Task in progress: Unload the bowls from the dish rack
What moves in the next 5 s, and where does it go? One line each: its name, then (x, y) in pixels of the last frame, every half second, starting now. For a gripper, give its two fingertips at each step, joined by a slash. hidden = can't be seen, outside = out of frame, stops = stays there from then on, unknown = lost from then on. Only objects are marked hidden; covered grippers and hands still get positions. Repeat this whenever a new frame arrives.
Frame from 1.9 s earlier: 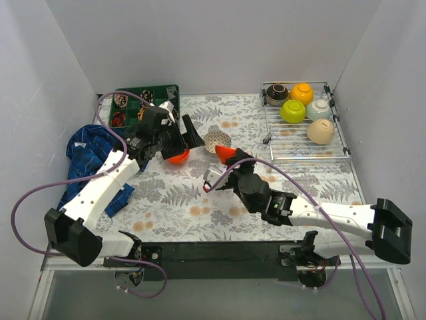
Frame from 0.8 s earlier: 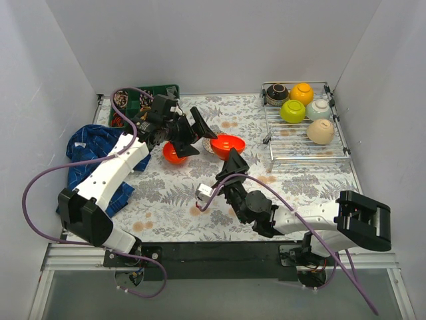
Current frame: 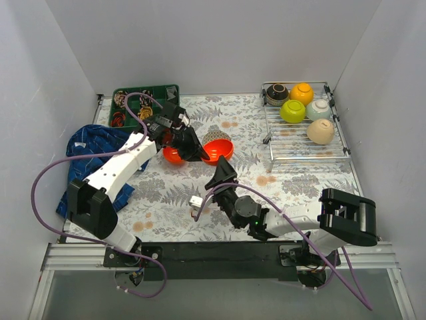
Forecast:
red bowl: (217, 151) (206, 144) (187, 134) (181, 144) (179, 147) stops
robot's left gripper: (208, 159)/(209, 158) (193, 150)/(194, 149) (172, 138)/(174, 137) (167, 150)/(170, 149) (158, 149)/(175, 142) (165, 145)/(174, 140) (169, 147)/(179, 141) (156, 153)/(174, 146) (149, 172)/(169, 165) (147, 170)/(168, 162) (147, 170)/(167, 162)
robot's right gripper: (220, 165)/(220, 156) (220, 169)/(223, 155) (232, 175)/(244, 157) (257, 164)/(277, 152) (270, 156)/(292, 149) (274, 149)/(296, 144) (277, 150)/(298, 146) (299, 130)/(321, 126) (303, 128)/(321, 119) (305, 134)/(321, 124) (310, 134)/(324, 124)

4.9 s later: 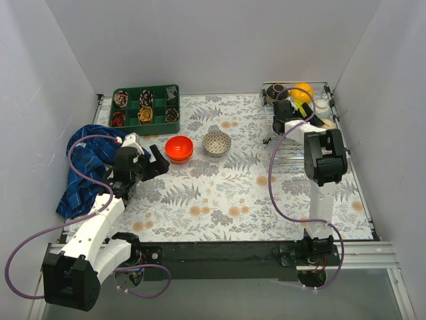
beige bowl: (323, 131) (323, 131) (316, 133) (311, 134) (311, 134) (311, 134) (307, 132) (305, 131) (305, 131) stops
robot's left gripper: (147, 170)/(167, 162) (147, 169)/(167, 162) (147, 169)/(167, 162) (148, 169)/(168, 162) (148, 169)/(168, 162) (148, 169)/(169, 162) (150, 170)/(170, 162) (154, 158)/(174, 150) (156, 156)/(175, 148) stops
robot's right gripper: (310, 134)/(324, 123) (311, 134)/(323, 125) (302, 129)/(317, 123) (300, 125)/(316, 123) (313, 126)/(332, 129) (309, 124)/(327, 129) (302, 128)/(318, 133) (308, 125)/(321, 137) (308, 126)/(318, 139) (314, 125)/(324, 139) (312, 124)/(322, 138)

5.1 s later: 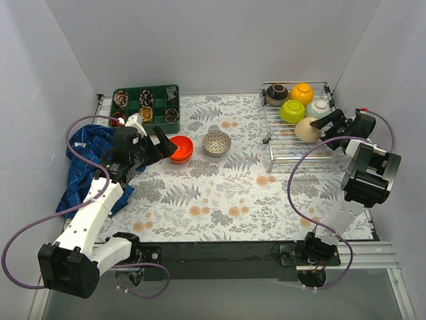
beige bowl: (308, 130) (308, 130) (308, 130) (307, 130) (305, 131) (303, 133) (304, 134) (300, 129) (262, 132) (228, 147) (212, 170)
robot's left gripper: (157, 154)/(176, 146) (158, 154)/(177, 146) (157, 154)/(176, 145) (157, 154)/(176, 145) (156, 155)/(175, 146) (155, 156)/(174, 147) (155, 157)/(175, 148) (158, 161)/(177, 152) (163, 165)/(181, 156) (167, 172)/(186, 162) (169, 168)/(188, 156)
robot's right gripper: (313, 124)/(322, 138) (315, 122)/(321, 138) (317, 122)/(322, 138) (315, 122)/(320, 138) (313, 125)/(317, 138) (310, 127)/(316, 140) (309, 126)/(317, 137) (304, 122)/(317, 130) (258, 131)/(275, 128) (226, 167)/(239, 151) (209, 181)/(213, 164)

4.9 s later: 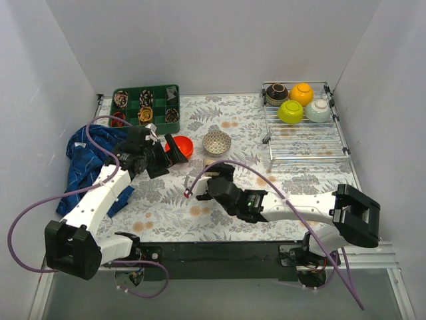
beige bowl: (214, 170) (206, 169) (201, 172) (198, 175) (198, 175) (194, 165) (183, 166) (179, 176) (176, 179) stops
robot's left gripper: (169, 171)/(187, 160) (170, 168)/(189, 154) (174, 174)/(192, 161) (183, 188)/(194, 181) (186, 182)/(188, 181) (180, 168)/(182, 167) (170, 171)/(172, 170) (165, 181)/(167, 180) (163, 184)/(166, 183) (155, 178)/(170, 171) (150, 172)/(171, 163)
robot's right gripper: (213, 179)/(218, 161) (202, 181)/(203, 169) (199, 186)/(195, 178) (199, 187)/(193, 179) (197, 188)/(190, 182) (205, 190)/(207, 178) (220, 208)/(227, 188) (234, 185)/(252, 170) (257, 158)/(278, 153) (285, 127)/(306, 130) (294, 113)/(310, 125)

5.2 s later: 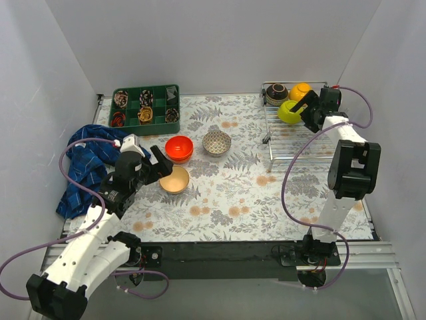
lime green bowl: (290, 112) (290, 112) (290, 112) (288, 113) (287, 114) (289, 113) (278, 115) (245, 143) (222, 167) (214, 166) (208, 167)
robot's left gripper: (150, 170)/(171, 162) (152, 167)/(173, 159) (152, 167)/(174, 159) (152, 167)/(174, 159) (153, 166)/(174, 159) (152, 165)/(174, 158) (158, 169)/(179, 163) (164, 175)/(184, 168) (169, 165)/(190, 156) (174, 157)/(194, 147) (188, 169)/(203, 161)
robot's right gripper: (292, 110)/(305, 124) (292, 105)/(301, 121) (294, 104)/(302, 121) (296, 108)/(300, 119) (294, 111)/(298, 123) (295, 107)/(303, 117) (281, 109)/(297, 110) (240, 154)/(252, 141) (218, 173)/(222, 161) (209, 176)/(205, 169) (204, 177)/(199, 171)

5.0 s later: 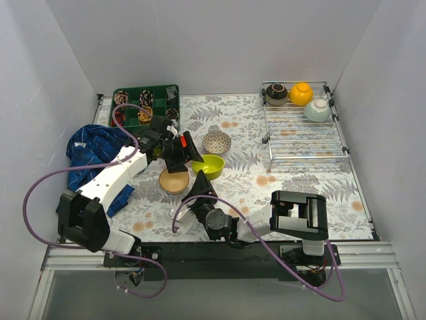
lime green bowl: (208, 167) (208, 168) (206, 162) (198, 149) (193, 156) (206, 161) (212, 171) stops
robot's left gripper: (188, 169)/(203, 161) (198, 173)/(200, 172) (194, 156)/(197, 155) (186, 149)/(188, 148) (180, 160)/(183, 159) (192, 158)/(195, 158) (201, 173)/(203, 172) (194, 162)/(212, 159) (180, 160)/(202, 155) (171, 174)/(193, 168) (172, 177)/(194, 171)
robot's right gripper: (204, 177)/(199, 171) (204, 178)/(198, 173) (213, 181)/(208, 173) (218, 188)/(224, 173) (224, 192)/(239, 175) (237, 180)/(256, 170) (261, 162)/(282, 158) (280, 136)/(303, 136) (297, 113)/(318, 108) (299, 106)/(316, 96) (305, 112)/(321, 101)

